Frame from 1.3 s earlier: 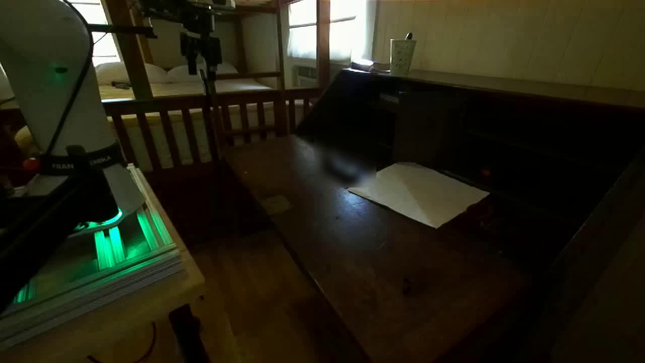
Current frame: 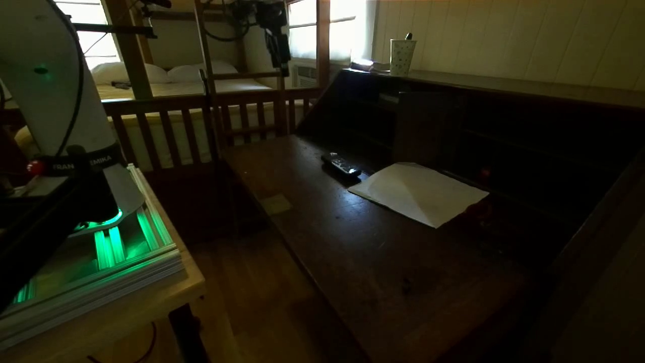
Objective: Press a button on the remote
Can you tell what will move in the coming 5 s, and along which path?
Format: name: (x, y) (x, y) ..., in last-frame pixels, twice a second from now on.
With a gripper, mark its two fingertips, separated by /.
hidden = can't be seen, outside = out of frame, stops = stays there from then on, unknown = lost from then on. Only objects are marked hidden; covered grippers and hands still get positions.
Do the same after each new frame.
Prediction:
gripper: (285, 76)/(277, 68) (323, 105)/(319, 96) (333, 130)/(332, 120) (335, 131)/(334, 121) (347, 145)/(347, 137) (351, 159)/(351, 157) (352, 169)/(352, 169) (348, 171)/(348, 171) (348, 170)/(348, 170) (346, 168)/(346, 168) (343, 166)/(343, 166)

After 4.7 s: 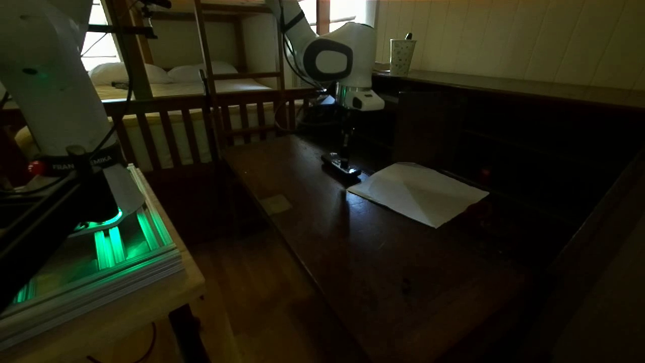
black remote control: (341, 166) (341, 166) (341, 166) (341, 166) (341, 166) (338, 165) (336, 164) (333, 162) (328, 168) stops
gripper: (344, 168)/(344, 168) (343, 166)/(343, 166) (345, 166)/(345, 166) (345, 168)/(345, 168) (346, 170)/(346, 170) (347, 170)/(348, 170) (347, 170)/(347, 170) (348, 169)/(348, 169) (345, 162)/(345, 162) (344, 148)/(345, 141) (341, 120)/(339, 112)

